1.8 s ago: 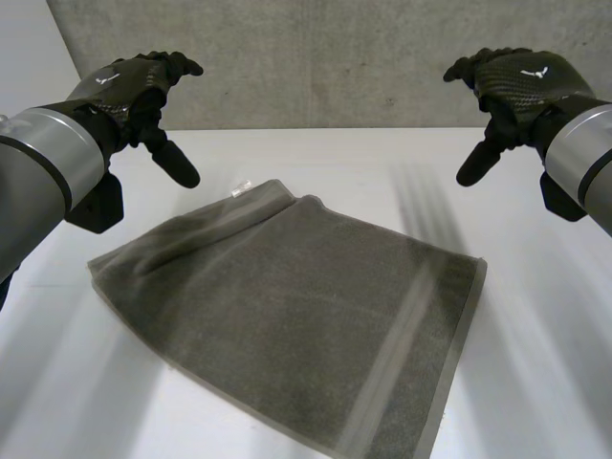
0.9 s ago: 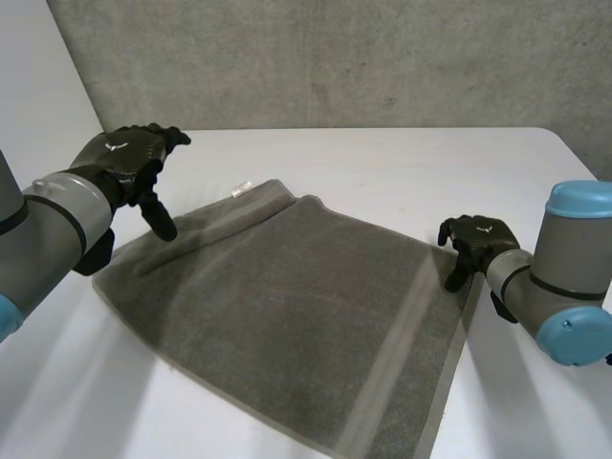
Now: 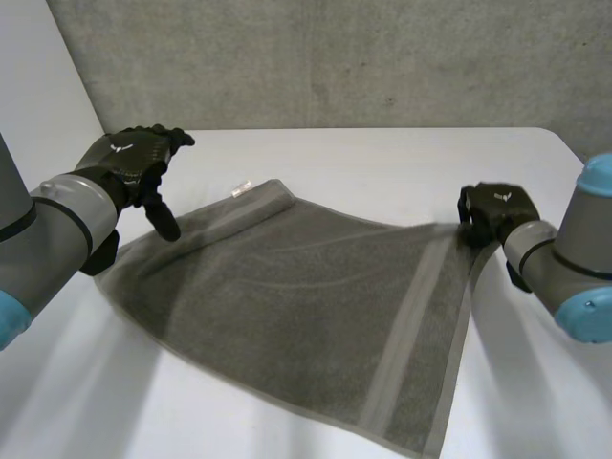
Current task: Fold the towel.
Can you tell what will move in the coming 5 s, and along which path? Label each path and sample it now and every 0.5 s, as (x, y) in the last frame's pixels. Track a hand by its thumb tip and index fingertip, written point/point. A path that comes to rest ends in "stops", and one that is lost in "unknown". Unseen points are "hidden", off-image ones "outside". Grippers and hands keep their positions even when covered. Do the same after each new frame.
grey towel: (301, 296) (308, 289) (308, 277) (304, 247) (312, 217) (323, 206) (304, 239) (289, 267) (283, 269) stops
left robot hand: (174, 236)/(192, 142) (255, 225)/(285, 171) (265, 159)/(292, 128) (225, 104)/(245, 55) (251, 150)/(277, 86) (244, 132)/(258, 100) (244, 252)/(267, 203) (241, 344)/(273, 275) (180, 269)/(212, 221) (167, 283)/(198, 251) (180, 251)/(193, 234)
right robot hand: (472, 239)/(464, 221) (440, 194)/(422, 170) (435, 143)/(412, 114) (443, 91)/(420, 58) (427, 67)/(403, 31) (442, 69)/(417, 32) (419, 190)/(400, 164) (410, 284)/(393, 267) (430, 282)/(416, 265) (427, 287)/(413, 270) (435, 271)/(420, 253)

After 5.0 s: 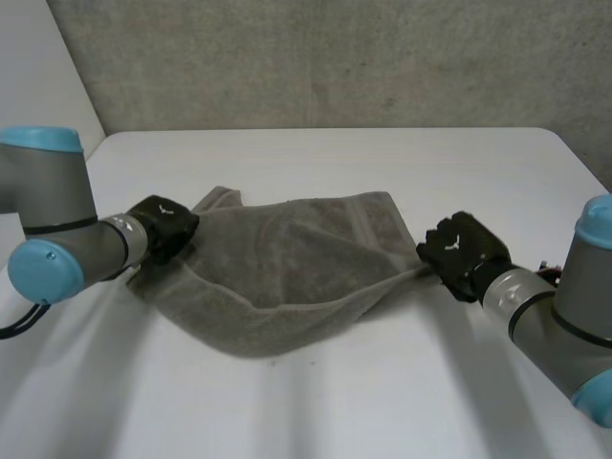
grey towel: (281, 268) (283, 267) (288, 263) (300, 229) (310, 140) (308, 127) (302, 207) (313, 234) (315, 235) (315, 225) (317, 147)
left robot hand: (180, 251)/(193, 234) (176, 258)/(190, 243) (167, 249)/(181, 234) (142, 194)/(156, 169) outside outside (155, 224)/(170, 193) (152, 268)/(173, 235) (152, 259)/(171, 226) (85, 168)/(103, 128) outside
right robot hand: (435, 271)/(420, 253) (437, 272)/(422, 255) (450, 263)/(432, 243) (494, 222)/(468, 191) outside outside (436, 243)/(422, 224) (443, 291)/(428, 273) (456, 282)/(440, 264) (540, 186)/(522, 159) outside

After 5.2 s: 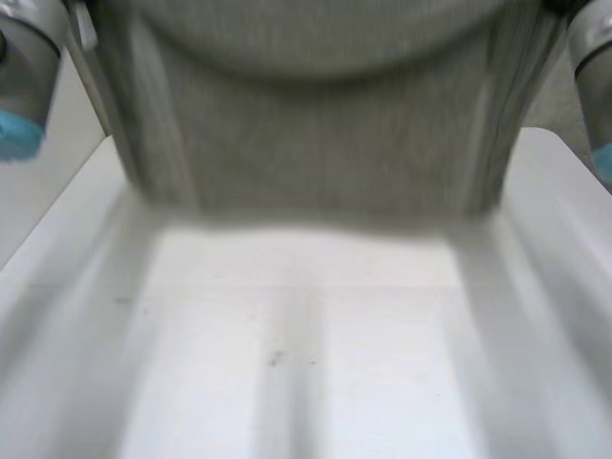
grey towel: (318, 100) (324, 184) (330, 268) (327, 257) (329, 257) (331, 260) (342, 261) (397, 273) (339, 274) (344, 274) (333, 277)
left robot hand: outside outside (107, 279)/(125, 249) (156, 228)/(170, 202) (172, 214)/(193, 159) (171, 220)/(185, 132) (172, 224)/(180, 128) (169, 221)/(177, 123) (171, 227)/(181, 131) (250, 238)/(271, 147) (259, 326)/(285, 248)
right robot hand: outside outside (531, 280)/(501, 251) (484, 228)/(467, 204) (485, 246)/(464, 193) (502, 290)/(481, 233) (522, 287)/(504, 254) (514, 196)/(497, 163) (240, 316)/(229, 306) (405, 296)/(376, 219) (436, 271)/(417, 237)

